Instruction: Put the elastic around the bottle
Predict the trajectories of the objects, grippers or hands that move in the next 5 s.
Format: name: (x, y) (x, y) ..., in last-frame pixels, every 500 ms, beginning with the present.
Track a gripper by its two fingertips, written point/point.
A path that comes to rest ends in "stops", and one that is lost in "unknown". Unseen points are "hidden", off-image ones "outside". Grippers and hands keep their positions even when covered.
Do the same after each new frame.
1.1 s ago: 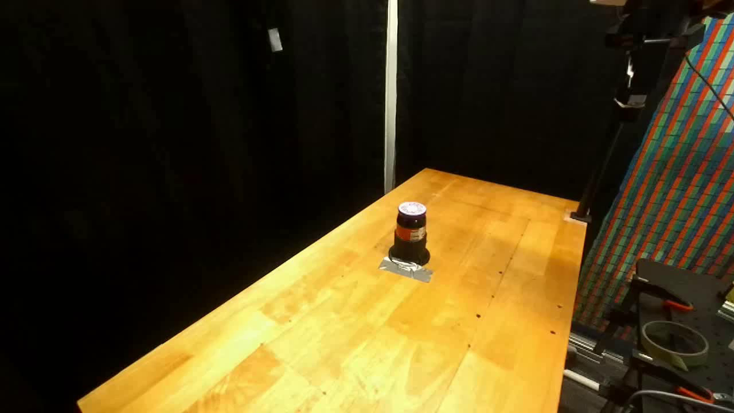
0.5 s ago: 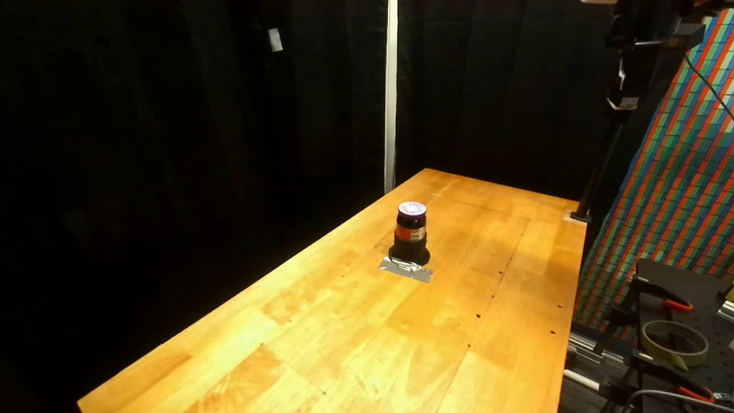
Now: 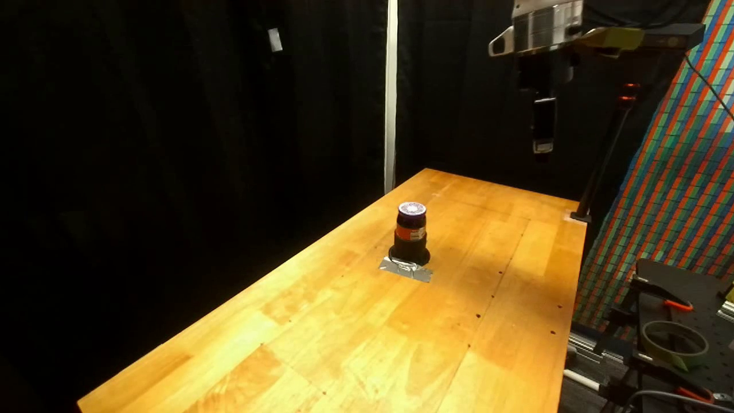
thin elastic band: (541, 158) (429, 189) (398, 209) (400, 212) (402, 215) (405, 217) (409, 219) (414, 222) stops
gripper: (541, 146)/(543, 162) (439, 173)/(430, 188) (408, 193)/(397, 209) (405, 203)/(393, 219) (406, 210)/(394, 226) (418, 214)/(407, 229) (433, 218)/(421, 230) (439, 229)/(430, 240) (440, 233)/(437, 237) (439, 227)/(437, 229) (439, 224)/(438, 225)

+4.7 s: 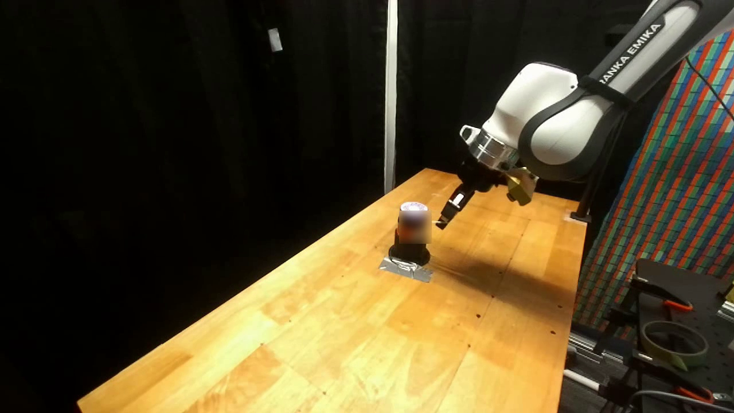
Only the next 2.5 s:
gripper: (440, 226)/(439, 228) (436, 221)/(435, 223) (441, 220)/(439, 221) (439, 213)/(437, 215) stops

